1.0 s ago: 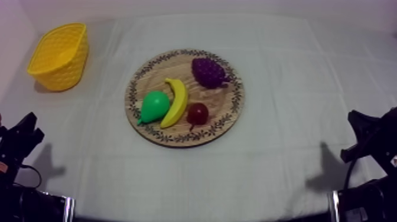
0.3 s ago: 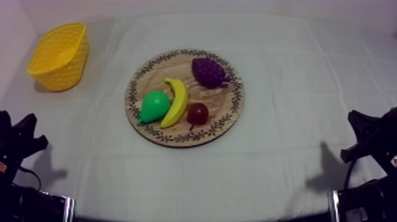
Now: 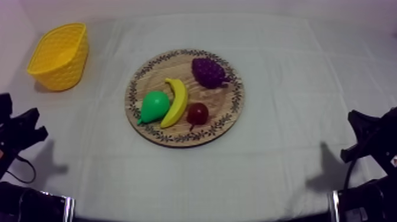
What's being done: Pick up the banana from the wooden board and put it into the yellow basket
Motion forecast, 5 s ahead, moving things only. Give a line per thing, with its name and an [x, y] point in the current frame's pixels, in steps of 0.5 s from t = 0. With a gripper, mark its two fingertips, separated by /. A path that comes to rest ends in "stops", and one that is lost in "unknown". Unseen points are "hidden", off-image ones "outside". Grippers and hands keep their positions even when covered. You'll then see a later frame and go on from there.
yellow toy banana: [177, 103] [177, 103] [177, 103] [177, 103] [177, 103] [177, 103] [177, 103] [177, 103] [176, 101] [173, 97] [145, 56]
green toy pear: [154, 107] [154, 107] [154, 107] [154, 107] [154, 107] [154, 107] [154, 107] [153, 108] [152, 104] [151, 95] [159, 90]
robot's left gripper: [38, 114]/[38, 114] [46, 88]/[46, 88] [60, 61]/[60, 61] [110, 66]/[110, 66] [165, 62]/[165, 62] [155, 71]/[168, 70] [152, 76]/[179, 75] [167, 91]/[193, 92] [173, 97]/[191, 98] [175, 90]/[190, 90] [151, 31]/[167, 29]

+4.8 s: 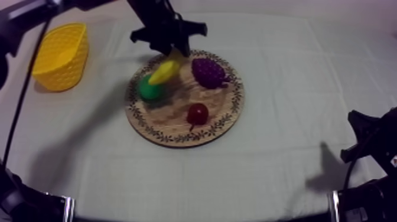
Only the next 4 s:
yellow toy banana: [167, 66] [119, 44] [76, 33] [52, 40] [50, 47] [55, 52] [58, 55] hidden hidden
green toy pear: [151, 89] [168, 92] [178, 92] stops
robot's left gripper: [171, 59]/[186, 58] [124, 20]/[139, 17] [77, 21]/[89, 17] [49, 35]/[60, 29] [47, 39]/[62, 32] [43, 40]/[57, 33] [40, 33]/[44, 30] [38, 55]/[38, 55] [45, 112]/[45, 112]

